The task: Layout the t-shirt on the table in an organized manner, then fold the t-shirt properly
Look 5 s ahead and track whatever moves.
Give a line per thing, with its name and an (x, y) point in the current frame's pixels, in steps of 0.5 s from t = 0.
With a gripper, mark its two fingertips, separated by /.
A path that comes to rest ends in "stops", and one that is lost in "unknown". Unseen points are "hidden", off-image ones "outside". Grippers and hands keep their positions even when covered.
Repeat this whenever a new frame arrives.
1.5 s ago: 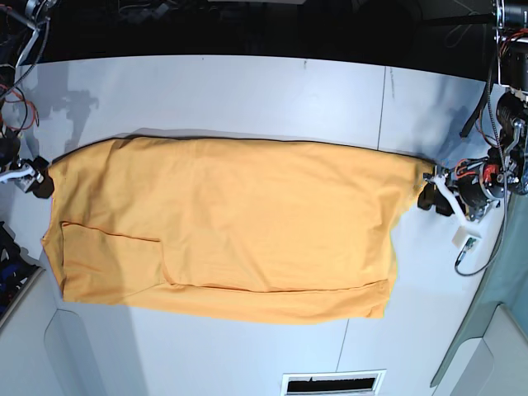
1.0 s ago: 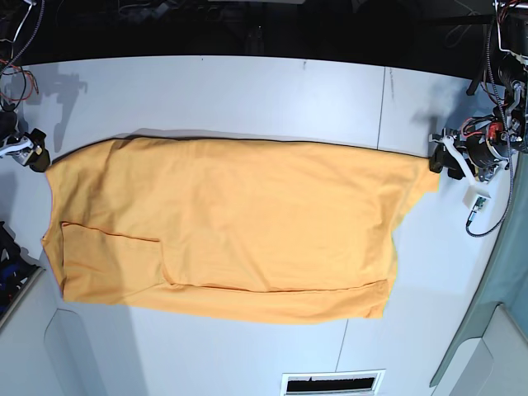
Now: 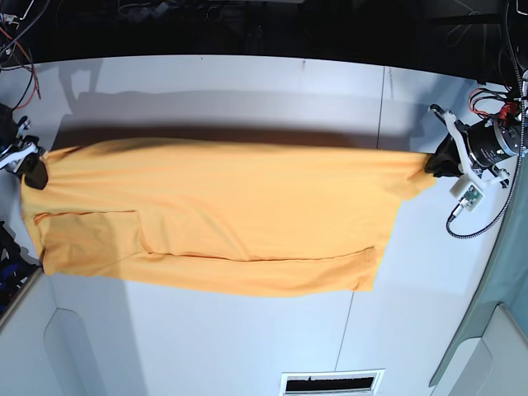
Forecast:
yellow t-shirt: (223, 212) (231, 213) (239, 215) (246, 216) (246, 217) (246, 218) (246, 218) (246, 218) (246, 218) (240, 215) (216, 197)
robot's left gripper: (431, 179)/(429, 178) (428, 190)/(414, 184) (433, 181)/(419, 177) (429, 180)/(415, 175) (429, 172)/(415, 167) (429, 175)/(415, 170) (429, 175)/(415, 170) (428, 173)/(415, 168) stops
robot's right gripper: (39, 192)/(37, 192) (63, 242)/(53, 238) (87, 243)/(69, 237) (171, 282)/(146, 282) (120, 257)/(97, 253) (99, 230)/(78, 223) (92, 233)/(92, 232) (95, 236)/(84, 233) (103, 230)/(103, 230) (75, 253)/(75, 252) (24, 157)/(24, 157)

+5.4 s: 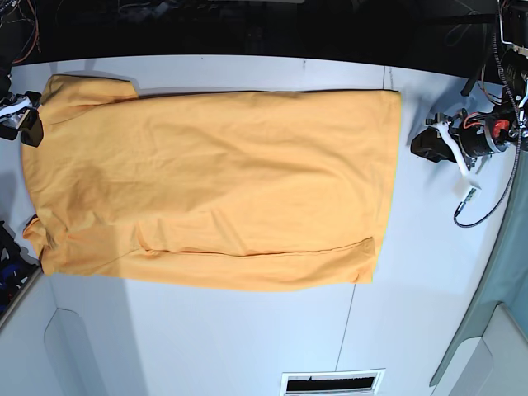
yellow t-shirt: (210, 184) (210, 184) (210, 184) (210, 184) (208, 183) (200, 173) (200, 173) (200, 173) (200, 172) (200, 167) (201, 162)
robot's left gripper: (428, 164)/(415, 159) (422, 127)/(407, 121) (404, 132)/(390, 126) (375, 116)/(360, 111) (406, 136)/(405, 135) (405, 126)/(391, 113) (390, 100)/(375, 89) (375, 92)/(359, 82) (360, 88)/(358, 87) (395, 114)/(394, 112) (430, 124)/(429, 122)
robot's right gripper: (30, 159)/(10, 153) (26, 143)/(7, 135) (17, 123)/(1, 114) (56, 120)/(41, 115) (8, 134)/(7, 134) outside outside (20, 105)/(6, 97) (28, 102)/(28, 102) outside outside

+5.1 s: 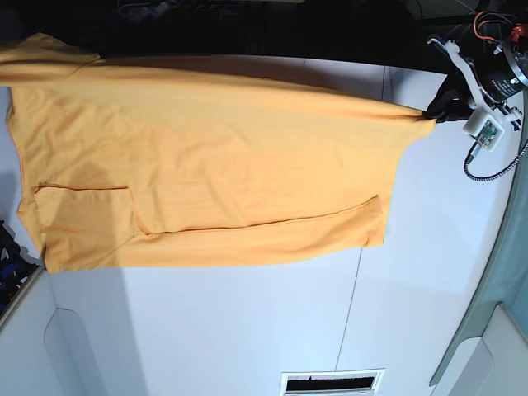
yellow t-shirt: (201, 161) (203, 166) (205, 170) stops
robot's left gripper: (433, 127)/(431, 126) (425, 137)/(423, 136) (404, 144)/(402, 143) (411, 145)/(395, 134) (437, 171)/(421, 162) (446, 226)/(430, 222) (411, 226)/(393, 222) (396, 233)/(378, 230) (407, 237)/(391, 238) (388, 231)/(370, 231) (382, 234)/(381, 234)
robot's right gripper: outside outside (30, 166)/(29, 165) (33, 134)/(29, 133) (15, 183)/(0, 178) (16, 209)/(5, 199) (56, 213)/(43, 203) (54, 213)/(42, 204) (53, 214)/(40, 205) (51, 214)/(39, 205) (40, 215)/(40, 215)

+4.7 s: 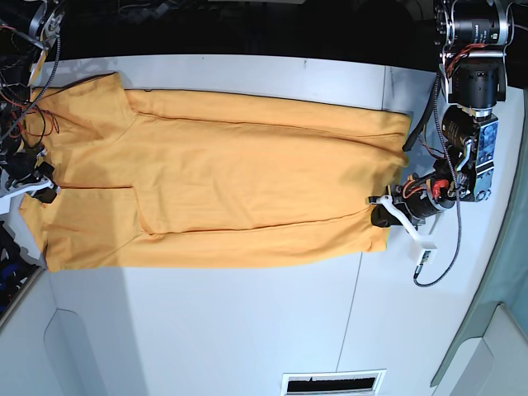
yellow t-shirt: (206, 174) (206, 170) (206, 167) (205, 154) (205, 148) (206, 150) (206, 151) (206, 151) (206, 151) (207, 151) (213, 152)
robot's left gripper: (378, 230)/(375, 230) (392, 238)/(390, 238) (399, 241)/(397, 240) (414, 211)/(412, 210) (414, 206)/(412, 205) (405, 204)/(403, 203) (407, 188)/(393, 180) (415, 175)/(395, 172) (424, 173)/(403, 174) (378, 169)/(358, 168) (368, 174)/(365, 174)
robot's right gripper: (44, 213)/(42, 211) (28, 217)/(28, 217) outside outside outside (13, 202)/(13, 202) (23, 194)/(12, 186) (4, 197)/outside (5, 190)/outside stops

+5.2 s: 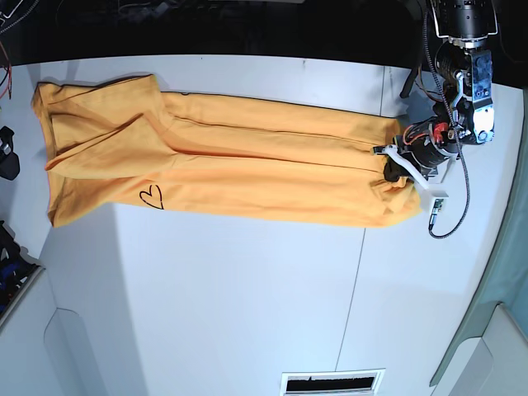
yellow t-shirt: (224, 153) (236, 159) (193, 153) (167, 148) stops
robot's left gripper: (392, 181)/(389, 181) (399, 223)/(396, 222) (265, 208)/(262, 206) (204, 184)/(185, 168) (154, 161)/(138, 136) (216, 210)/(215, 210) (202, 183)/(201, 183) (168, 178)/(168, 178) (171, 176)/(171, 175) (171, 176)/(171, 175) (168, 170)/(168, 169)
robot's right gripper: (6, 190)/outside (5, 191)/outside (5, 192)/outside (4, 192)/outside (3, 192)/outside (3, 191)/outside (24, 175)/(5, 163) (59, 175)/(42, 161) (47, 197)/(38, 193) (62, 164)/(58, 163) (33, 196)/(17, 187)

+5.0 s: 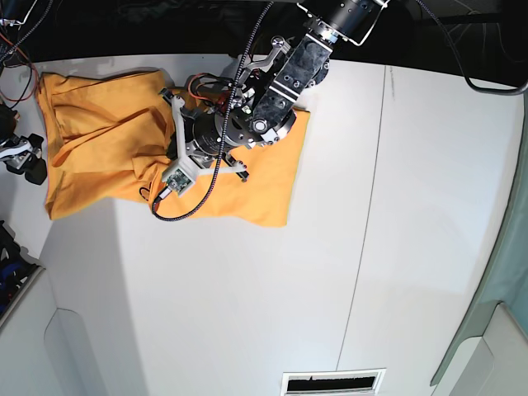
yellow t-shirt: (168, 148) (168, 148) (168, 148) (168, 148) (177, 150) (185, 151) (173, 153) (138, 154) (150, 170) (185, 178) (195, 173)
robot's left gripper: (168, 170)/(168, 169) (168, 170)/(168, 169) (168, 169)/(168, 169) (169, 170)/(168, 169) (169, 169)/(168, 168) (168, 168)/(168, 167) (155, 186)/(154, 186) (238, 214)/(237, 214) (253, 178)/(252, 178) (236, 172)/(235, 172) (301, 194)/(300, 194)
robot's right gripper: (33, 196)/(17, 187) (32, 168)/(16, 153) (35, 182)/(22, 167) (43, 172)/(33, 155) (63, 180)/(56, 162) (93, 179)/(82, 167) (90, 171)/(89, 170) (41, 169)/(40, 168) (53, 217)/(51, 216) (250, 202)/(224, 211) (236, 236)/(207, 247)

